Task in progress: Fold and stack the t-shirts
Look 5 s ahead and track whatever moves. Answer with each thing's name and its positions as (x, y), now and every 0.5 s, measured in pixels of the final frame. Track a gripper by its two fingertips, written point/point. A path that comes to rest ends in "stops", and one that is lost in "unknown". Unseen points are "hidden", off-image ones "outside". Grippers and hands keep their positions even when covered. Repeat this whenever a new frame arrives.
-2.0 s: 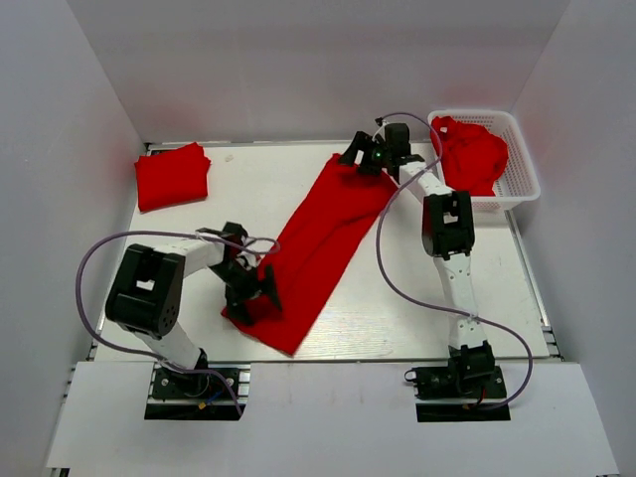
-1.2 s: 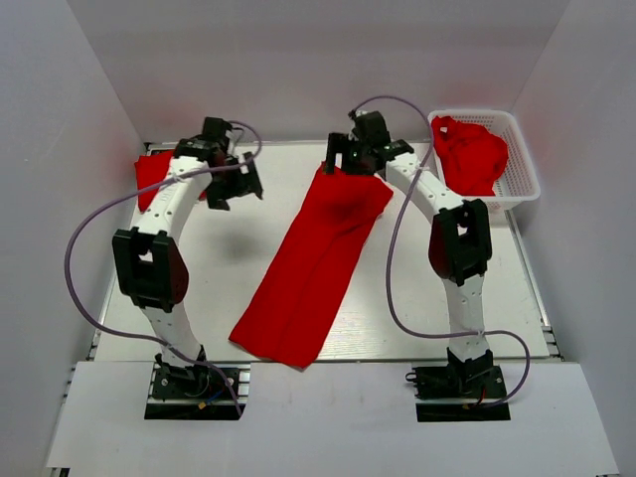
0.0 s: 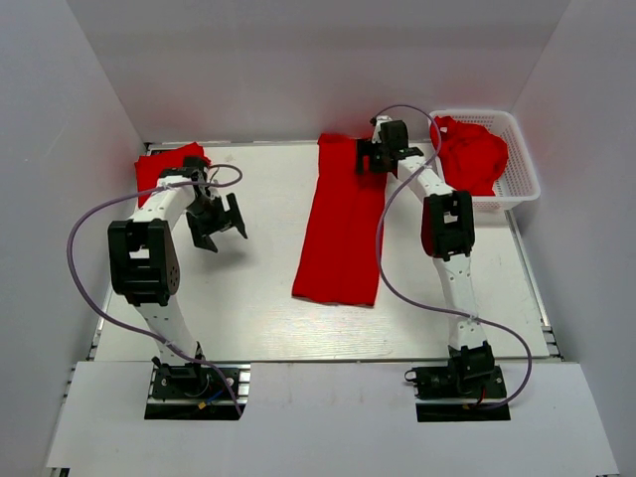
red t-shirt: (345, 222) (349, 219) (349, 219) (349, 219) (349, 218) (350, 215) (352, 194) (351, 188) stops
robot's left gripper: (219, 250)/(246, 237) (240, 261)/(268, 254) (273, 287)/(300, 289) (289, 293)/(305, 296) (303, 298)/(303, 298) (309, 283)/(309, 283) (319, 203)/(319, 203) (319, 180)/(319, 180) (323, 179)/(323, 179) (306, 173)/(332, 171) (292, 165)/(320, 163)
robot's right gripper: (355, 169)/(379, 166) (349, 159)/(374, 152) (371, 289)/(399, 293) (368, 292)/(386, 296) (377, 304)/(377, 304) (377, 290)/(377, 290) (382, 217)/(382, 217) (388, 191)/(388, 191) (386, 195)/(386, 195) (366, 164)/(388, 174) (372, 172)/(396, 181)

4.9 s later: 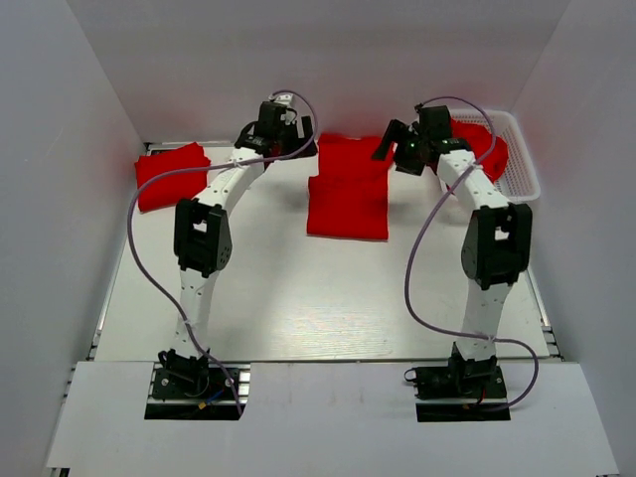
red t-shirt: (351, 188) (351, 188) (352, 188) (351, 204) (350, 225) (350, 229) (350, 224) (351, 216) (351, 207) stops
robot's left gripper: (290, 154)/(317, 151) (299, 228)/(326, 231) (308, 230)/(324, 232) (312, 245)/(313, 245) (309, 280)/(310, 280) (319, 237)/(320, 237) (315, 210)/(316, 210) (321, 184)/(321, 184) (323, 179)/(323, 179) (311, 169)/(336, 168) (295, 157)/(319, 154)
robot's right gripper: (372, 158)/(395, 168) (374, 234)/(399, 243) (376, 235)/(386, 238) (382, 249)/(382, 249) (392, 280)/(392, 280) (397, 253)/(397, 253) (394, 218)/(394, 218) (396, 199)/(396, 199) (395, 189)/(395, 189) (382, 178)/(393, 184) (372, 150)/(391, 160)

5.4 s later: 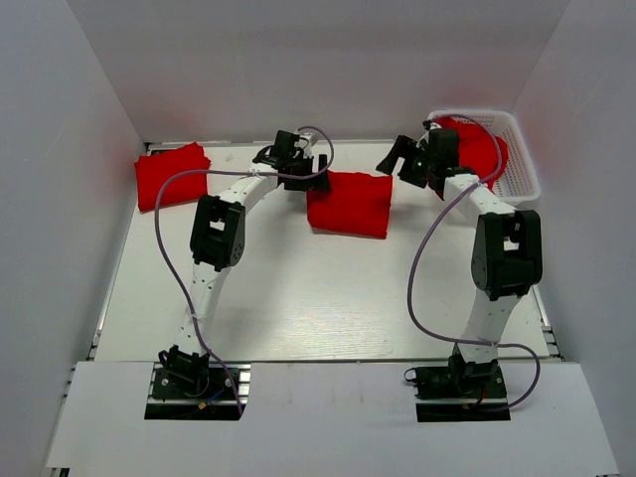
red t-shirt: (349, 204) (349, 204) (349, 204) (305, 184) (251, 179) (203, 170) (182, 164) (174, 161) (171, 170) (169, 176) (169, 176)
robot's left gripper: (306, 189)/(330, 190) (317, 198)/(324, 199) (325, 196)/(325, 196) (288, 163)/(288, 163) (233, 158)/(233, 158) (191, 143)/(191, 143) (171, 137)/(171, 137) (157, 132)/(157, 132) (123, 152)/(154, 151) (144, 140)/(173, 139) (267, 213)/(295, 215)
robot's right gripper: (379, 167)/(401, 176) (387, 187)/(411, 195) (408, 210)/(435, 218) (430, 216)/(461, 225) (446, 211)/(479, 223) (447, 200)/(480, 212) (447, 200)/(480, 212) (447, 199)/(480, 210) (447, 193)/(480, 205) (435, 196)/(468, 205) (387, 235)/(415, 237)

